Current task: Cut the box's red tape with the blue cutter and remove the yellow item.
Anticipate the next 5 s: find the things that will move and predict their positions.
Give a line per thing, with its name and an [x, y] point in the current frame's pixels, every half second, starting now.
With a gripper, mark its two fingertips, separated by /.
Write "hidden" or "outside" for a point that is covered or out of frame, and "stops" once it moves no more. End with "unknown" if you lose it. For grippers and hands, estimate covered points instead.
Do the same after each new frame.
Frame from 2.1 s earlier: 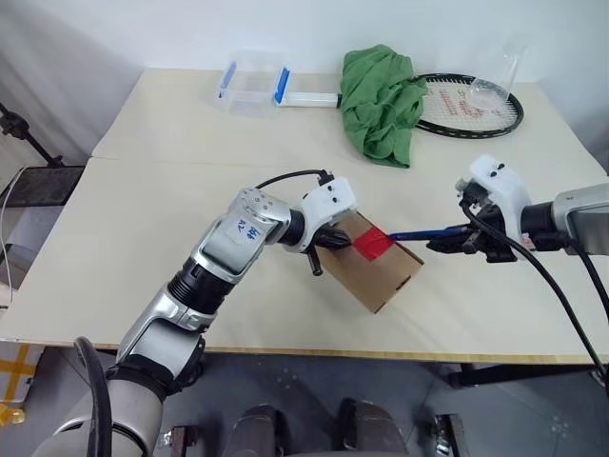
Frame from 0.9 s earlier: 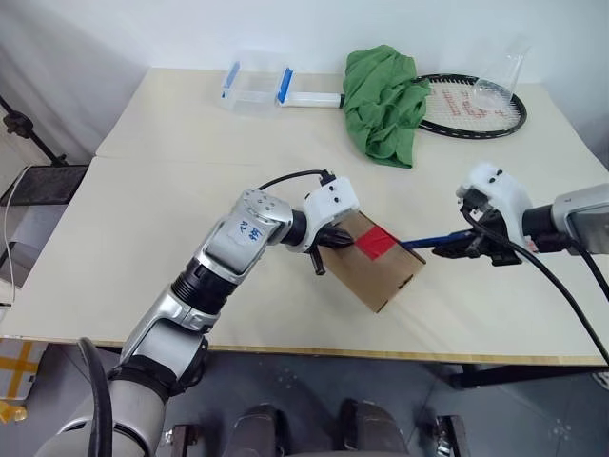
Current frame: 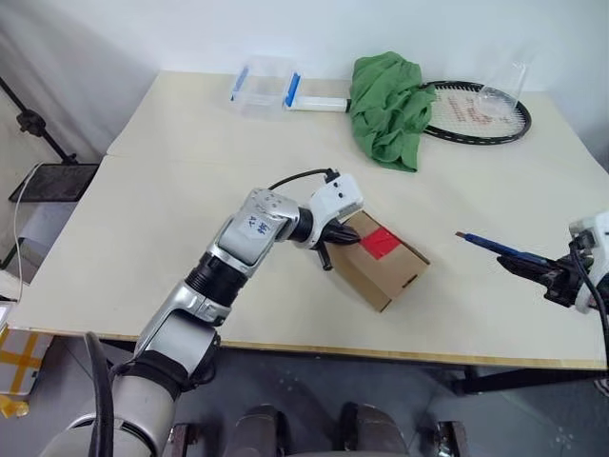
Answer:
cardboard box with red tape: [375, 259] [369, 250] [369, 250] [371, 251] [347, 258] [342, 260] [344, 259] [349, 262] [351, 264] [348, 262] [341, 261]
blue cutter: [502, 249] [483, 275] stops
left gripper: [361, 240]/[360, 236] [351, 193]/[349, 189] [308, 263]/[306, 259] [324, 249]/[322, 246] [317, 241]/[315, 238] [320, 234]/[318, 231] [336, 227]/[334, 223] [337, 235]/[335, 232] [334, 238]/[332, 234] [331, 237]/[329, 233] [329, 236]/[327, 232]
right gripper: [497, 259]/[509, 250] [492, 251]/[526, 238] [424, 215]/[432, 203] [394, 231]/[397, 228] [375, 250]/[378, 246] [373, 245]/[385, 232] [374, 235]/[401, 208] [390, 264]/[411, 236] [401, 256]/[426, 238] [377, 245]/[379, 241] [361, 245]/[363, 241]

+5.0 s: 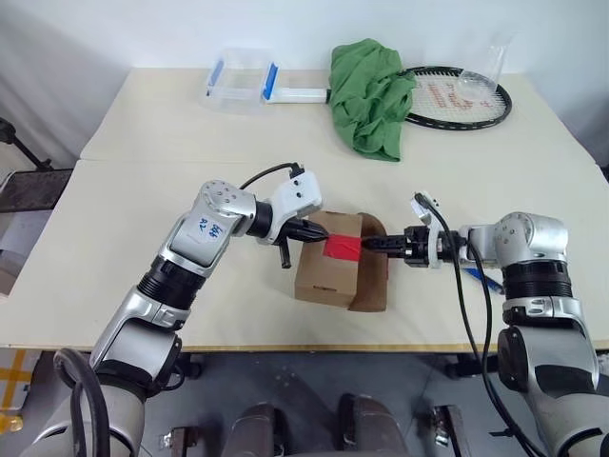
cardboard box with red tape: [341, 261] [346, 253] [352, 245] [353, 241] [360, 238] [363, 239] [352, 253] [367, 248] stops
yellow plush toy: hidden hidden hidden hidden hidden [326, 258] [325, 264] [332, 266] [335, 261] [338, 256] [323, 234]
left gripper: [329, 236]/[327, 232] [322, 217]/[321, 213] [316, 197]/[314, 194] [316, 189]/[314, 186] [321, 233]/[319, 229] [291, 263]/[289, 259] [295, 255]/[293, 251] [290, 244]/[283, 212] [312, 246]/[307, 223] [335, 248]/[331, 234] [327, 226]/[320, 214]
right gripper: [361, 245]/[363, 241] [366, 228]/[368, 223] [372, 211]/[373, 204] [373, 200]/[373, 191] [383, 197]/[383, 189] [409, 197]/[407, 188] [388, 229]/[385, 223] [397, 223]/[433, 207] [421, 227]/[454, 203] [445, 232]/[476, 199] [454, 237]/[478, 196]

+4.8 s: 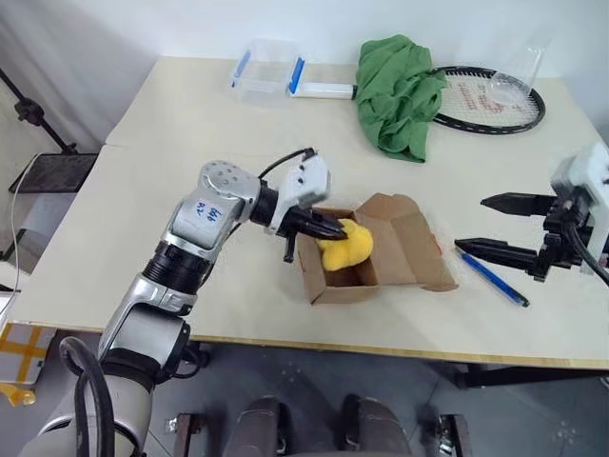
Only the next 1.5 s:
yellow plush toy: [345, 245] [288, 218] [231, 192] [208, 181]
left gripper: [347, 237]/[344, 227] [295, 211]/[284, 194] [243, 184]/[225, 162] [234, 179]/[207, 147]
right gripper: [454, 242]/[481, 202] [455, 230]/[475, 188] [456, 217]/[469, 173] [459, 211]/[468, 168]

